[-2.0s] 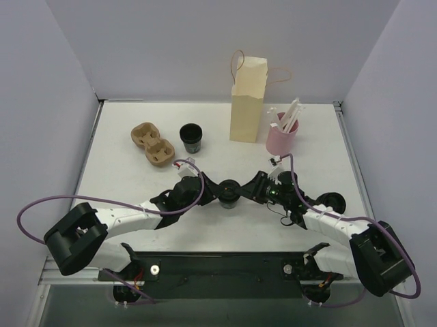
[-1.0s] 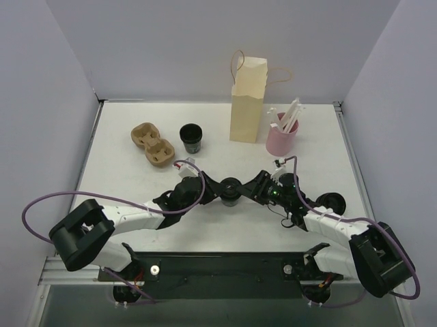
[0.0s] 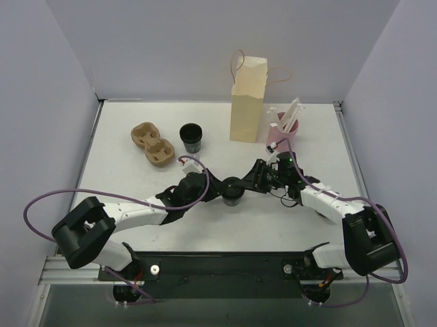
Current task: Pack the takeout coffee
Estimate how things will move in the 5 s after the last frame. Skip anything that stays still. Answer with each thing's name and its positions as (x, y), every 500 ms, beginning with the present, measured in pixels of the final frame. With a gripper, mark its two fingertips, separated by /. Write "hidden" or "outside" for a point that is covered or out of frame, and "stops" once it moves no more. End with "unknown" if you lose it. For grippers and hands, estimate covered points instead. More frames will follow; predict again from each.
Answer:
robot's left gripper: (218, 192)/(225, 189) (220, 192)/(227, 189) (220, 192)/(227, 188) (220, 190)/(227, 188) (223, 188)/(231, 187) (224, 187)/(232, 186) (225, 186)/(232, 185) (225, 185)/(232, 184) (224, 184)/(231, 182) (227, 184)/(234, 183) (228, 184)/(235, 183)
robot's right gripper: (238, 185)/(242, 187) (240, 185)/(242, 186) (240, 185)/(242, 186) (241, 187)/(246, 189) (247, 186)/(252, 188) (246, 184)/(249, 186) (247, 185)/(249, 186) (246, 184)/(248, 185) (245, 182)/(247, 184) (248, 189)/(253, 192) (252, 188)/(256, 190)

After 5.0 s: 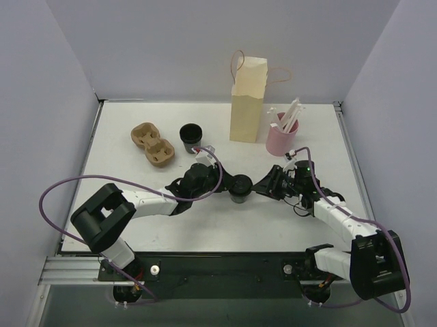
robot's right gripper: (253, 188)/(256, 190) (253, 189)/(254, 190) (255, 188)/(256, 189) (256, 180)/(258, 182) (251, 181)/(255, 184) (252, 182)/(254, 184) (253, 183)/(255, 185) (251, 181)/(253, 183) (253, 182)/(256, 185) stops

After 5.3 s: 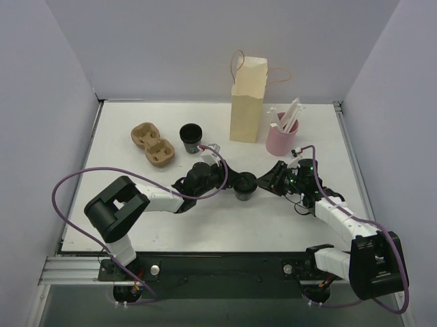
black lidded coffee cup: (244, 186) (244, 186) (244, 186) (244, 185) (244, 184) (246, 184) (246, 189) (244, 194) (242, 192) (242, 195) (244, 201)
robot's left gripper: (233, 180)/(240, 180) (234, 180)/(240, 180) (232, 178)/(239, 178) (234, 180)/(241, 180) (233, 179)/(240, 178) (234, 180)/(240, 179) (233, 181)/(241, 181) (213, 197)/(227, 199) (202, 191)/(218, 193) (164, 190)/(187, 189) (164, 194)/(187, 194)
robot's right gripper: (255, 182)/(259, 184) (257, 182)/(260, 184) (255, 179)/(256, 180) (257, 184)/(258, 185) (256, 180)/(256, 180) (257, 181)/(257, 181) (261, 189)/(265, 192) (261, 195)/(267, 198) (255, 191)/(267, 192) (231, 179)/(246, 178) (227, 191)/(240, 189)

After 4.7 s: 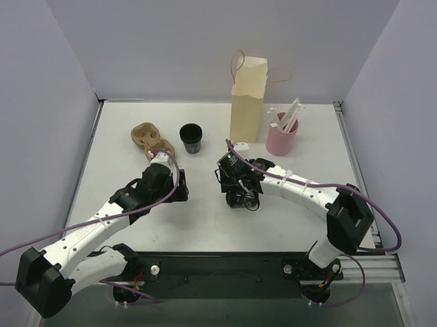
black lidded coffee cup: (242, 198) (246, 202) (247, 199) (241, 196) (237, 197) (242, 200) (243, 200) (243, 200) (241, 200) (243, 197) (291, 186)
robot's right gripper: (228, 187)/(243, 185) (235, 191)/(241, 189) (239, 186)/(244, 185) (240, 185)/(244, 186) (242, 187)/(246, 188) (251, 188)/(264, 191) (238, 192)/(257, 188) (235, 200)/(256, 191) (233, 200)/(251, 193) (235, 197)/(254, 192) (284, 180)/(304, 184)

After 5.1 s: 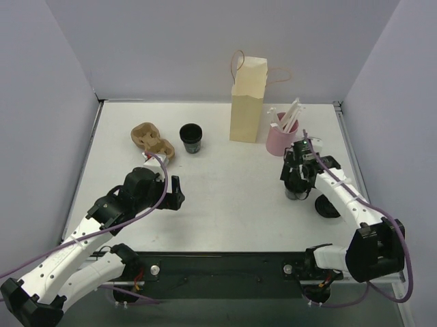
black lidded coffee cup: (296, 185) (313, 177) (323, 178) (327, 180) (327, 180) (327, 180) hidden hidden (327, 180) stops
tan paper bag with handles: (248, 100) (248, 100) (248, 100) (248, 100) (248, 100) (248, 100) (247, 100) (247, 100) (244, 108) (233, 148) (230, 177)
robot's left gripper: (161, 193)/(184, 197) (162, 193)/(185, 197) (163, 194)/(185, 198) (162, 193)/(185, 198) (159, 193)/(182, 197) (160, 193)/(183, 198) (161, 194)/(184, 198) (161, 194)/(184, 198) (160, 193)/(183, 198) (155, 192)/(178, 195) (143, 178)/(169, 180)
robot's right gripper: (288, 179)/(308, 184) (314, 167)/(331, 176) (314, 159)/(335, 171) (314, 159)/(336, 170) (274, 121)/(291, 123) (264, 91)/(276, 95) (261, 83)/(269, 87) (264, 87)/(265, 87) (260, 96)/(260, 96) (255, 134)/(255, 134) (250, 163)/(250, 163)

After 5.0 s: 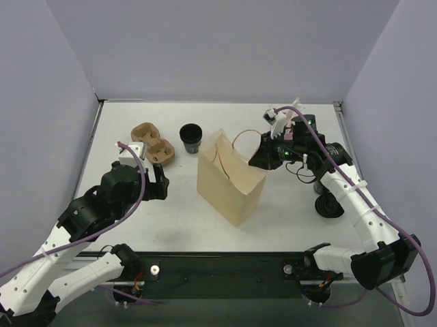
robot's left gripper: (143, 178)/(169, 180) (136, 175)/(162, 171) (147, 153)/(168, 144) (138, 140)/(153, 127) (148, 147)/(161, 138) (148, 138)/(159, 130) (145, 143)/(156, 135) (145, 144)/(156, 137) (147, 145)/(155, 140) (145, 143)/(152, 138) (145, 133)/(152, 127)
robot's right gripper: (250, 163)/(250, 163) (252, 160)/(263, 158) (279, 169)/(301, 169) (297, 195)/(317, 199) (305, 201)/(326, 206) (306, 199)/(328, 203) (305, 199)/(326, 205) (305, 200)/(326, 206) (307, 201)/(329, 207) (308, 202)/(329, 208) (311, 201)/(334, 207)

